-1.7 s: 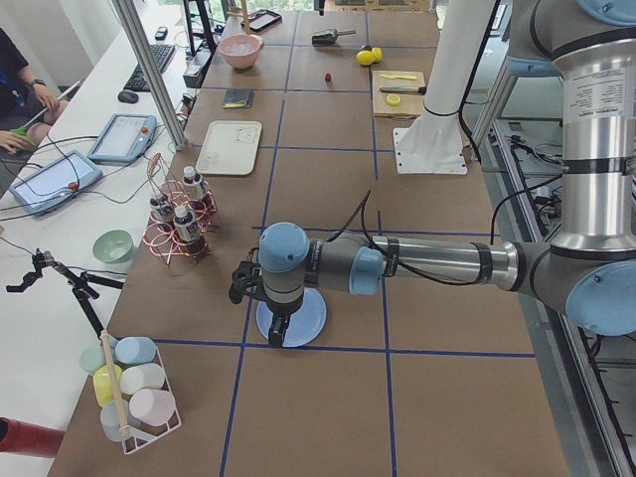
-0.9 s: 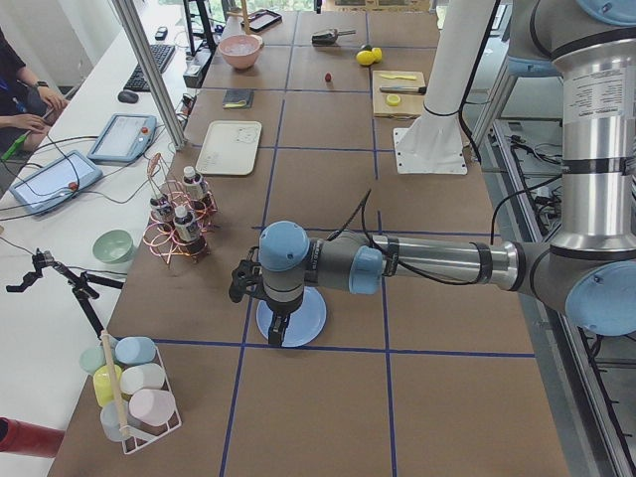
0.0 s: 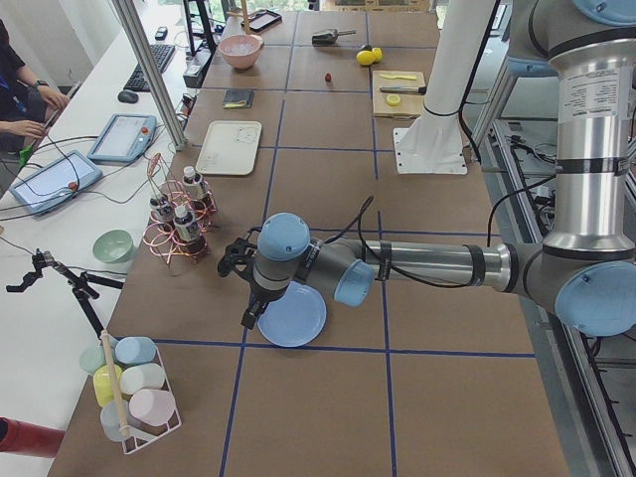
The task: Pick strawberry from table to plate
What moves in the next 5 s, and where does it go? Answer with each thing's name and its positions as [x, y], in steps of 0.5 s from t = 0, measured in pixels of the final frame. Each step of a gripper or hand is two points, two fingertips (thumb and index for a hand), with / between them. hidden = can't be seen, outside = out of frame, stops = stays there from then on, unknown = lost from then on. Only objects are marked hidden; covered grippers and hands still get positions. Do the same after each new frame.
blue plate: [291, 316] [291, 316] [291, 316] [291, 315] [292, 314] [292, 310] [291, 292] [289, 274] [297, 191] [309, 145] [324, 145]
robot's left gripper: [245, 318]/[266, 289] [230, 312]/[254, 286] [253, 336]/[273, 310] [268, 353]/[279, 331] [278, 356]/[288, 334] [284, 359]/[294, 338] [284, 344]/[288, 336] [275, 292]/[275, 291] [283, 198]/[284, 197] [312, 161]/[312, 159] [321, 164]/[321, 163]

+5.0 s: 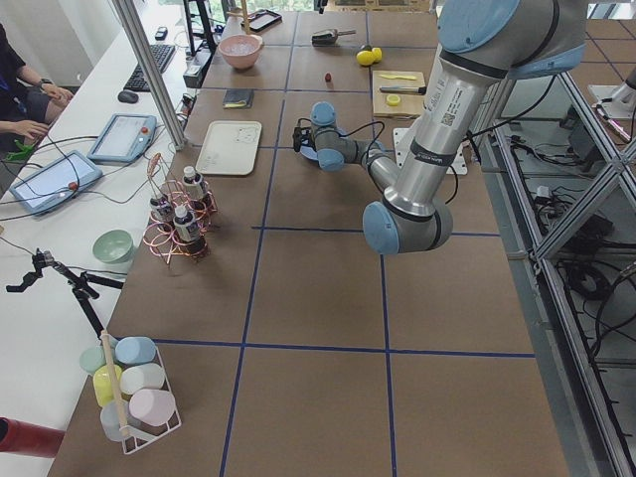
red strawberry: [328, 77] [328, 77] [328, 77] [328, 77] [328, 77] [328, 77] [328, 77] [328, 77] [328, 77] [324, 84] [319, 95]
hand on the left: [43, 125]/[49, 132] [39, 122]/[45, 129] [36, 118]/[42, 127] [37, 117]/[43, 126] [43, 118]/[49, 126] [24, 90]/[25, 97] [12, 71]/[9, 77] stops
hand on the right: [60, 99]/[68, 103] [57, 99]/[64, 103] [53, 98]/[61, 103] [51, 102]/[59, 107] [51, 111]/[58, 116] outside outside outside outside outside outside
robot's left gripper: [321, 164]/[321, 163] [320, 168]/[321, 160] [292, 175]/[299, 155] [221, 218]/[241, 199] [227, 320]/[246, 287] [270, 345]/[284, 309] [270, 341]/[284, 305] stops
robot's right gripper: [322, 17]/[320, 11] [321, 17]/[319, 11] [318, 16]/[316, 10] [312, 17]/[309, 12] [310, 22]/[307, 16] [310, 39]/[309, 31] [319, 66]/[318, 57] [325, 79]/[323, 70] [326, 83]/[325, 74] [325, 83]/[324, 79] [317, 92]/[317, 89]

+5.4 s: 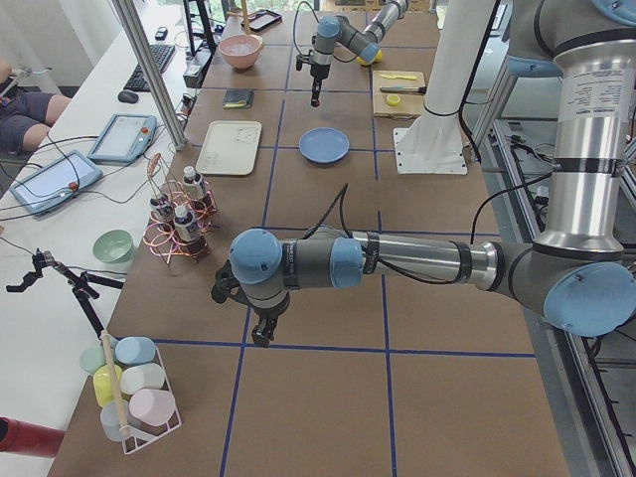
red strawberry: [315, 102] [315, 131] [320, 140] [325, 145] stops
robot's left gripper: [269, 337]/[284, 301] [269, 337]/[284, 301] [269, 337]/[284, 301] [269, 337]/[284, 301] [270, 338]/[284, 302] [271, 340]/[285, 304] [282, 349]/[295, 312] [279, 347]/[293, 311] stops
robot's right gripper: [310, 111]/[311, 108] [309, 136]/[310, 132] [315, 147]/[316, 142] [317, 148]/[319, 143] [317, 149]/[319, 142] [308, 134]/[311, 121] [285, 80]/[284, 68] [295, 28]/[293, 19] [318, 16]/[317, 7] [322, 6]/outside [324, 6]/outside

